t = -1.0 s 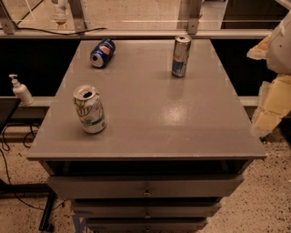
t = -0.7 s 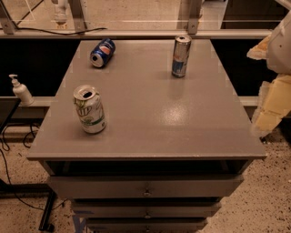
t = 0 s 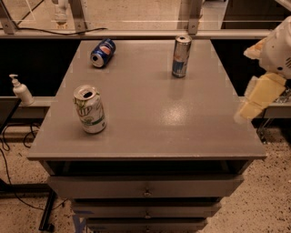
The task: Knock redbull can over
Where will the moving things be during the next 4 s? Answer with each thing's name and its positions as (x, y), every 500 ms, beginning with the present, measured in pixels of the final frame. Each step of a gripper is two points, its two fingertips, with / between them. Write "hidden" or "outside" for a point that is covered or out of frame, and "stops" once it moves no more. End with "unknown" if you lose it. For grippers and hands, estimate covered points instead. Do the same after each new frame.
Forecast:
silver and blue Red Bull can: (181, 56) (181, 56) (181, 56) (181, 56) (181, 56) (180, 56) (173, 57) (155, 71) (149, 74)
robot gripper with yellow fingers: (239, 119)/(246, 53) (226, 100)/(242, 46) (214, 87)/(236, 45) (196, 81)/(217, 47) (178, 74)/(197, 46) (171, 67)/(187, 41) (166, 62)/(177, 39) (167, 68)/(175, 44) (172, 71)/(177, 46)

